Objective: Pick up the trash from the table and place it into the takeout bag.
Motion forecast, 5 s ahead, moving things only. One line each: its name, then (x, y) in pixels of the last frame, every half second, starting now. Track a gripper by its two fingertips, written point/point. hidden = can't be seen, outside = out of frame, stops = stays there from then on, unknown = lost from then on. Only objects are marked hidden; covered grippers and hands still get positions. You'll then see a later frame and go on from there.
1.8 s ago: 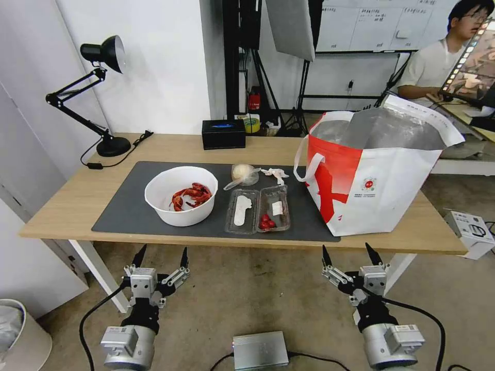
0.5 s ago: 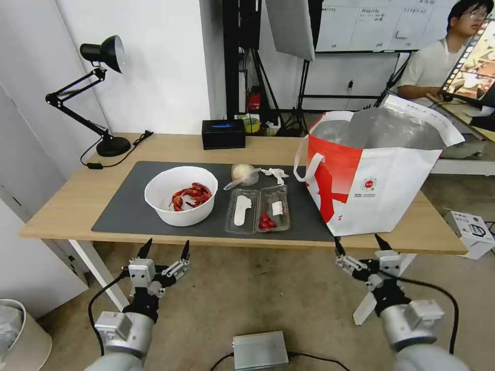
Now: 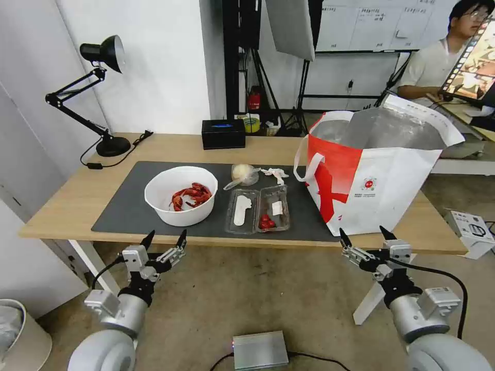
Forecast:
robot's left gripper: (153, 233)/(186, 232) (156, 229)/(186, 226) (181, 222)/(207, 218) (208, 232)/(231, 223) (210, 236)/(232, 224) (220, 239)/(240, 224) (229, 236)/(248, 219) (236, 236)/(255, 218) stops

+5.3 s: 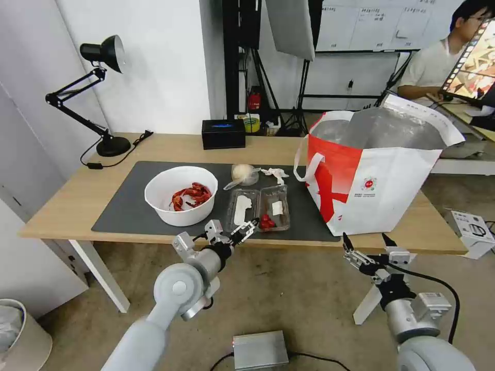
clear plastic clamshell box: (258, 210) (258, 208) (263, 208) (269, 208) (275, 209) (279, 210) stops
robot's left gripper: (239, 236)/(259, 219) (236, 231)/(256, 215) (243, 225)/(263, 212) (248, 215)/(270, 206) (252, 208)/(278, 208) (264, 212)/(292, 224) (254, 199)/(276, 211) (268, 207)/(274, 211) (270, 211)/(270, 211) (274, 215)/(274, 215) (280, 220)/(280, 220)
robot's right gripper: (384, 236)/(345, 235) (382, 238)/(344, 237) (381, 239)/(343, 237) (379, 239)/(341, 238) (373, 239)/(337, 236) (373, 241)/(336, 238) (356, 237)/(324, 231) (337, 230)/(313, 218) (325, 221)/(307, 205) (305, 222)/(289, 204) (302, 221)/(287, 203)

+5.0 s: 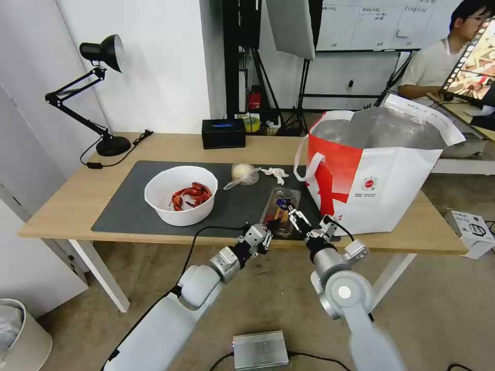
clear plastic clamshell box: (280, 211) (279, 211) (278, 210) (276, 210) (274, 211) (273, 211) (273, 211) (278, 204) (304, 174) (361, 125) (400, 95)
robot's left gripper: (280, 220)/(280, 220) (280, 221)/(280, 221) (281, 222)/(281, 222) (279, 222)/(279, 222) (276, 221)/(277, 221) (260, 209)/(277, 218) (233, 210)/(263, 223) (224, 216)/(254, 226) (217, 217)/(248, 227) (219, 219)/(249, 229) (215, 222)/(245, 232)
robot's right gripper: (302, 221)/(287, 203) (299, 219)/(284, 202) (294, 220)/(280, 205) (287, 216)/(281, 210) (286, 214)/(286, 214) (285, 215)/(285, 215) (285, 214)/(285, 214) (288, 210)/(288, 210) (314, 182)/(314, 182) (382, 132)/(381, 132) (423, 99)/(423, 99)

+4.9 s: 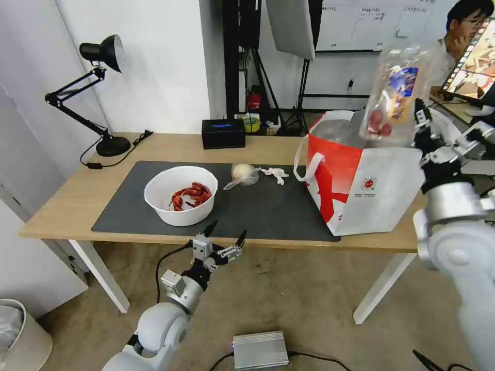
clear plastic clamshell box: (398, 94) (412, 97) (405, 114) hidden hidden hidden hidden hidden hidden hidden hidden
robot's left gripper: (216, 222)/(246, 232) (213, 224)/(243, 233) (211, 224)/(242, 233) (209, 223)/(239, 232) (208, 220)/(239, 228) (200, 219)/(232, 225) (188, 217)/(220, 222) (186, 218)/(218, 223) (184, 221)/(216, 225) (180, 223)/(213, 227) (178, 223)/(211, 227)
robot's right gripper: (416, 104)/(416, 104) (429, 103)/(429, 103) (422, 118)/(421, 118) (420, 125)/(416, 115) (414, 115)/(405, 88) (328, 145)/(305, 137) (294, 178)/(269, 177) (297, 191)/(269, 193) (306, 202)/(277, 207) (317, 208)/(285, 214) (326, 216)/(292, 221)

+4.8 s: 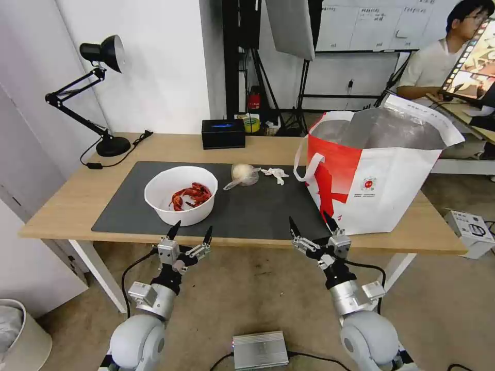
robot's right gripper: (322, 213)/(290, 219) (325, 220)/(292, 225) (325, 218)/(292, 224) (317, 217)/(285, 223) (313, 206)/(282, 210) (299, 190)/(270, 195) (289, 185)/(262, 190) (292, 171)/(266, 174) (295, 165)/(269, 167) (291, 165)/(265, 168) (294, 168)/(268, 170)

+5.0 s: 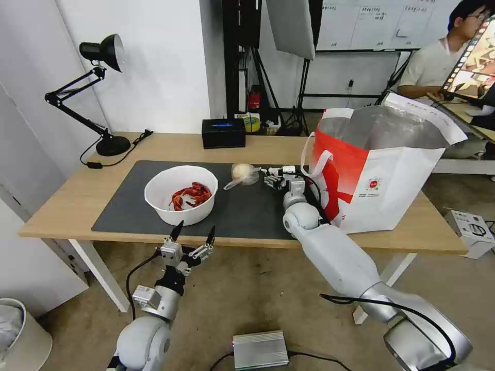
crumpled white tissue: (276, 175) (276, 175) (276, 175) (277, 174) (278, 173) (272, 168) (260, 163) (254, 158) (254, 159) (266, 180) (291, 184)
robot's right gripper: (294, 168)/(268, 170) (293, 169)/(268, 171) (287, 171)/(270, 172) (281, 173)/(279, 173) (281, 174)/(281, 174) (275, 169)/(275, 169) (264, 163)/(264, 163) (253, 158)/(252, 158) (255, 159)/(255, 159) (268, 181)/(268, 181) (292, 187)/(292, 187)

